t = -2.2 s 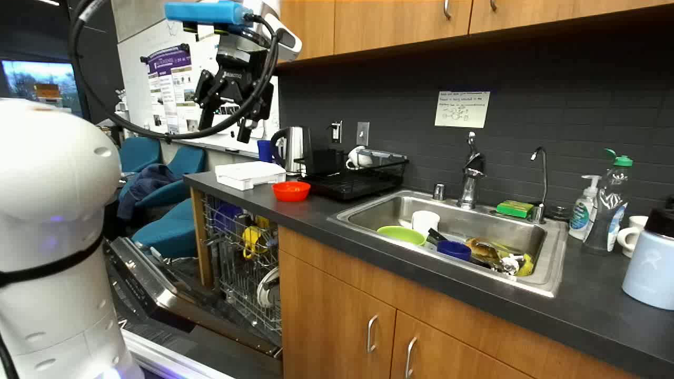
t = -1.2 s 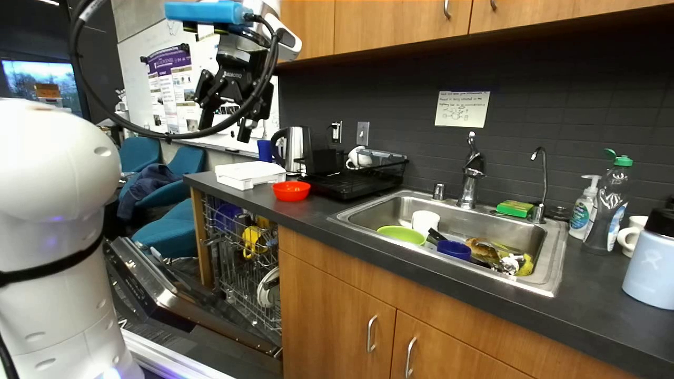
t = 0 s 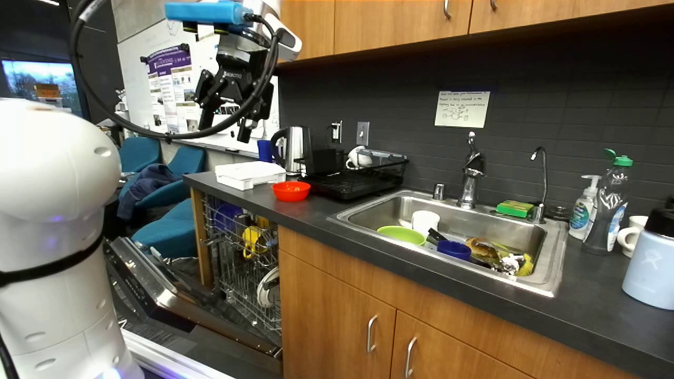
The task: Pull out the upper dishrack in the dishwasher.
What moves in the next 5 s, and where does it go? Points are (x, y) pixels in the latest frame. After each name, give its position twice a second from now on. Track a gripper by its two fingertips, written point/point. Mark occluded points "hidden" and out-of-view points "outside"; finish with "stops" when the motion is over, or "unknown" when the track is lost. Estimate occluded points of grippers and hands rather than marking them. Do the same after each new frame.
gripper: (241, 144)/(206, 135) (241, 144)/(206, 135) (241, 143)/(205, 135) (230, 143)/(193, 141) (213, 167)/(172, 167) (181, 184)/(139, 185) (181, 185)/(139, 186) (181, 185)/(139, 186) (173, 185)/(131, 187) (153, 180)/(113, 187) (143, 191)/(106, 200)

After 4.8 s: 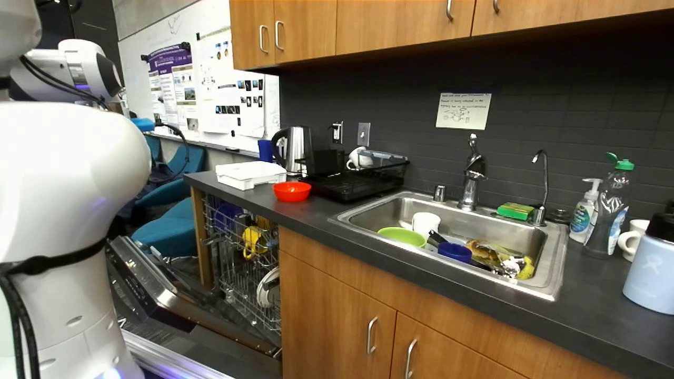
gripper: (147, 186)/(109, 194) (144, 196)/(108, 204) (149, 204)/(113, 210) (164, 220)/(132, 228) (175, 212)/(147, 224) (176, 206)/(151, 220) (182, 210)/(158, 223) (184, 217)/(160, 230) (182, 221)/(156, 234) stops

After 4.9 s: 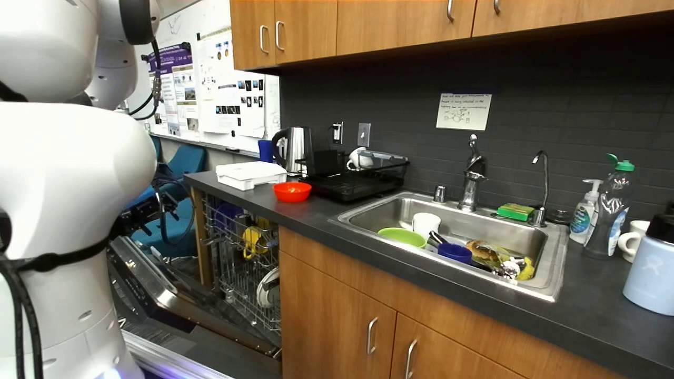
gripper: (177, 220)/(153, 234) (177, 211)/(155, 227) (181, 203)/(161, 219) (186, 203)/(170, 220) (196, 206)/(183, 224) (203, 211)/(191, 229) (209, 209)/(199, 227) (220, 214)/(210, 232) (227, 216)/(217, 233) (229, 216)/(220, 232) (229, 217)/(224, 228)

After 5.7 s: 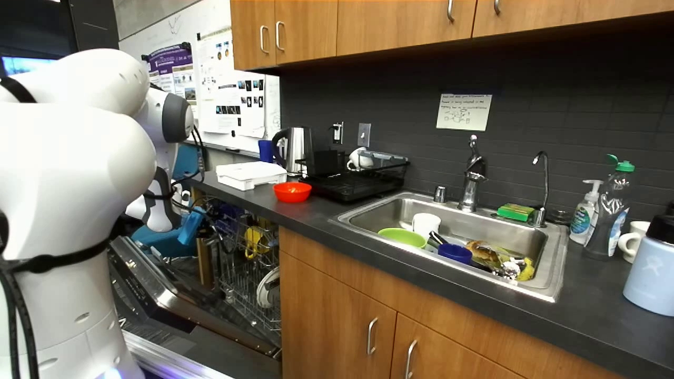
gripper: (230, 220)/(224, 231) (230, 221)/(223, 233) (229, 218)/(222, 231) (228, 218)/(221, 231) (227, 212)/(220, 226) (228, 203)/(222, 216) (229, 205)/(223, 219) (230, 205)/(226, 215) (228, 207)/(228, 207) (229, 209)/(226, 215) (228, 209)/(221, 225)

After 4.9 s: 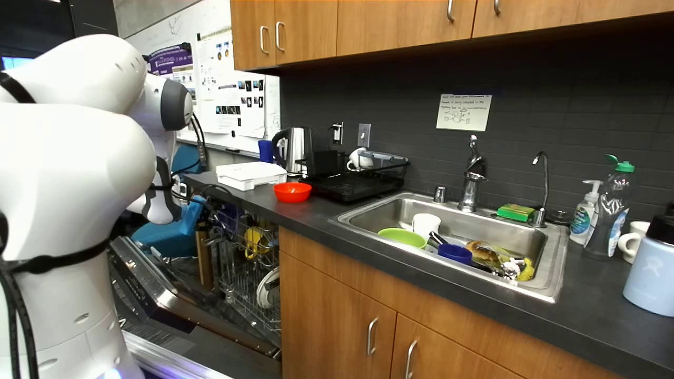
gripper: (228, 210)/(222, 223) (227, 203)/(220, 223) (227, 203)/(220, 222) (231, 206)/(224, 225) (231, 206)/(224, 225) (233, 211)/(230, 219) (231, 216)/(231, 217) (230, 217)/(229, 218) (223, 219)/(222, 220) (217, 221)/(216, 222) (214, 222)/(213, 223)

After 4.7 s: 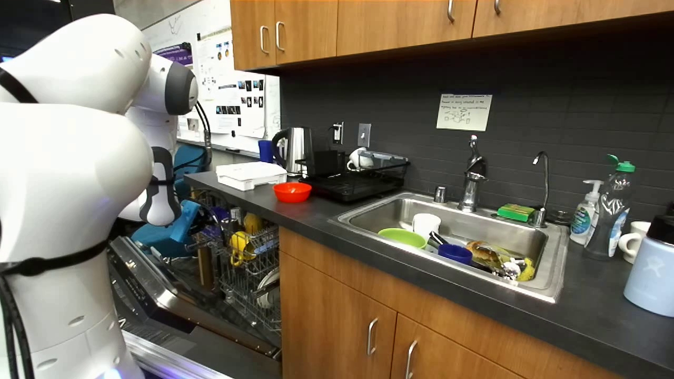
gripper: (215, 222)/(214, 223) (212, 222)/(212, 224) (208, 223)/(207, 224) (203, 225)/(203, 226) (202, 225)/(201, 227) (201, 225)/(201, 227) (201, 225)/(200, 227) (189, 231)/(180, 243) (177, 221)/(160, 241) (156, 210)/(135, 232) (149, 198)/(121, 218)

